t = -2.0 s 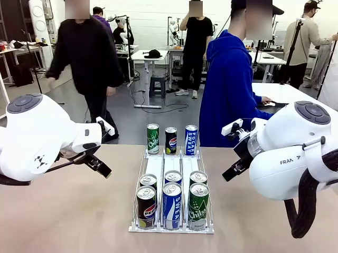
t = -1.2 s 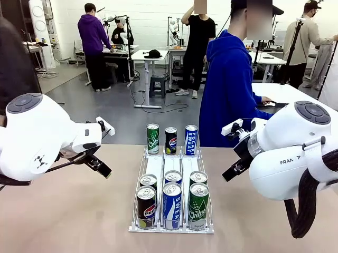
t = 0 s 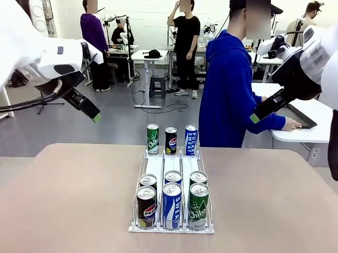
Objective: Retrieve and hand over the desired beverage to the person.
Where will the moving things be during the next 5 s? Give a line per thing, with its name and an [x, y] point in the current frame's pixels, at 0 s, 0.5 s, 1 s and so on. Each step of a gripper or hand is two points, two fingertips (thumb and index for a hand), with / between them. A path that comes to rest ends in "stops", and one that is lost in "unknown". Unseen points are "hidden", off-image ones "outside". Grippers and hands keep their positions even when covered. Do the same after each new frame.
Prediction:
black serving tray: [288, 114] [281, 113] [273, 116] [258, 115] [234, 111] [198, 107] [179, 105] [175, 105] [178, 105] [172, 108] [173, 107]
hand on the left: [302, 125]/[297, 129] [294, 124]/[288, 126] [277, 126]/[273, 129] [237, 117]/[235, 121] [203, 107]/[200, 111] [166, 101]/[164, 105] [149, 99]/[146, 104] [142, 98]/[140, 103] [140, 98]/[139, 103] [133, 100]/[132, 105] [133, 99]/[132, 105]
hand on the right: [270, 100]/[266, 103] [266, 98]/[261, 102] [271, 102]/[267, 106] [276, 105]/[272, 108] [264, 107]/[259, 110] [234, 107]/[229, 110] [218, 105]/[215, 109] [216, 103]/[213, 108] [220, 102]/[217, 108] [215, 103]/[212, 109] [214, 102]/[212, 108]
robot's left gripper: [97, 119]/[78, 105] [93, 123]/[75, 110] [4, 94]/[1, 92] outside outside stops
robot's right gripper: [276, 108]/[254, 121] [274, 118]/[256, 129] outside outside outside stops

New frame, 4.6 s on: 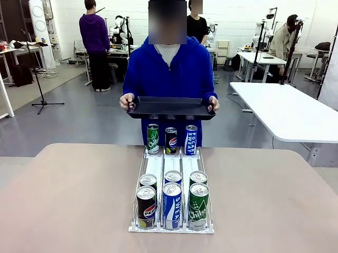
black serving tray: [171, 108] [173, 107] [177, 104] [177, 105] [179, 109] [179, 110] stops
green Chilsung cider can: [153, 139] [153, 139] [153, 139] [153, 139] [153, 139] [153, 126] [152, 99] [153, 88] [154, 114] [153, 137] [153, 139]
hand on the left: [131, 100]/[130, 106] [134, 99]/[132, 105] [139, 98]/[137, 102] [141, 98]/[135, 104] [160, 120]/[146, 126] [160, 116]/[148, 120] [160, 88]/[147, 91] [160, 77]/[147, 79] [160, 104]/[148, 107] [157, 124]/[146, 129] [147, 111]/[139, 120]

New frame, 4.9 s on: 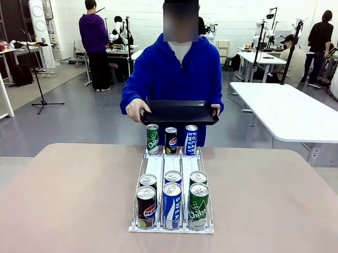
black serving tray: [178, 112] [175, 114] [172, 114] [172, 114] [174, 113] [177, 111] [179, 109] stops
hand on the left: [151, 112]/[139, 121] [135, 110]/[135, 117] [131, 110]/[132, 117] [131, 109]/[131, 116] [134, 108]/[134, 115] [137, 105]/[136, 113] [139, 102]/[138, 110] stops
hand on the right: [212, 106]/[214, 114] [209, 108]/[212, 115] [206, 108]/[209, 116] [204, 109]/[208, 117] outside outside outside outside outside outside outside
robot's right gripper: outside outside outside [233, 141]/[203, 142] [224, 155]/[192, 156] [229, 160]/[196, 160] [228, 159]/[195, 159] [221, 187]/[186, 181] [221, 197]/[187, 191] [217, 202]/[185, 195] [217, 204]/[186, 198]

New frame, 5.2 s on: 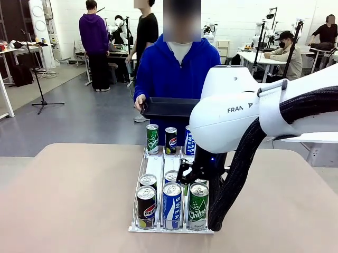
black serving tray: [181, 108] [181, 108] [181, 108] [180, 107] [182, 104] [183, 103] [178, 109] [174, 122] [171, 132] stops
green Chilsung cider can: [198, 207] [199, 204] [201, 202] [206, 189] [220, 140] [219, 111] [219, 106] [218, 108] [217, 109] [214, 109] [205, 109]
green Chilsung cider can: [198, 193] [197, 194] [197, 195] [198, 198] [199, 207] stops
hand on the left: [141, 102]/[140, 110] [141, 102]/[140, 110] [141, 102]/[140, 109] [142, 100]/[140, 108] [147, 94]/[144, 104] [151, 93]/[145, 103] [143, 97]/[136, 108] [135, 108]/[127, 121] [128, 117]/[119, 131] [128, 116]/[120, 131] [129, 115]/[121, 129]
robot's right gripper: [218, 201]/[186, 196] [209, 201]/[193, 198] [211, 203]/[192, 200] [219, 188]/[198, 185] [235, 125]/[208, 122] [233, 104]/[211, 101] [231, 100]/[210, 96] [230, 101]/[209, 97] [230, 101]/[210, 97] [226, 104]/[206, 101] [215, 102]/[198, 99]

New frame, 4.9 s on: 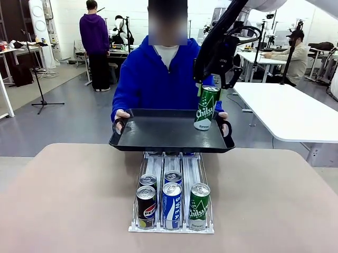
black serving tray: [172, 131] [171, 129] [171, 133] [171, 126] [173, 112] [176, 102] [176, 108] [174, 111] [172, 113] stops
green Chilsung cider can: [206, 108] [201, 113] [199, 122] [200, 114] [199, 101] [197, 91] [196, 98] [193, 103] [190, 105] stops
hand on the left: [129, 115]/[120, 130] [130, 113]/[121, 126] [131, 115]/[122, 129] [132, 112]/[123, 123] [136, 100]/[128, 110] [141, 92]/[134, 101] [143, 98]/[137, 107] [144, 104]/[138, 111] [142, 107]/[137, 115] [141, 107]/[136, 115] [128, 98]/[124, 113]
hand on the right: [219, 114]/[224, 130] [219, 113]/[224, 129] [219, 117]/[223, 134] [219, 113]/[224, 127] [217, 102]/[222, 114] [214, 95]/[220, 105] [210, 102]/[216, 111] [207, 107]/[212, 114] [203, 107]/[208, 115] stops
robot's right gripper: [217, 102]/[200, 98] [211, 106]/[194, 104] [211, 108]/[190, 105] [214, 106]/[187, 103] [247, 82]/[217, 79] [292, 89]/[263, 84] [291, 94]/[263, 88] [298, 77]/[272, 71] outside/[336, 76] outside outside

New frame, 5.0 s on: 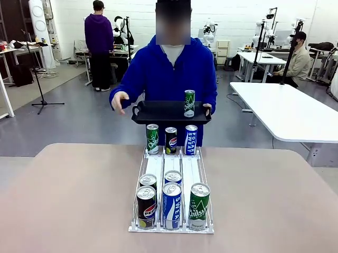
black Pepsi can: [171, 141] [171, 141] [171, 141] [171, 128] [170, 107] [169, 99] [170, 118] [172, 139] stops
hand on the left: [128, 98]/[124, 113] [176, 125]/[171, 130] [177, 137]/[171, 140] [176, 123]/[171, 127] [176, 101]/[170, 105] [175, 91]/[169, 96] [176, 112]/[170, 116] [177, 135]/[172, 139] [156, 115]/[151, 123] [137, 104]/[135, 113] [131, 109]/[132, 116]
robot's left gripper: outside outside outside outside outside outside outside outside outside [50, 120]/[40, 114] [132, 164]/[104, 156]

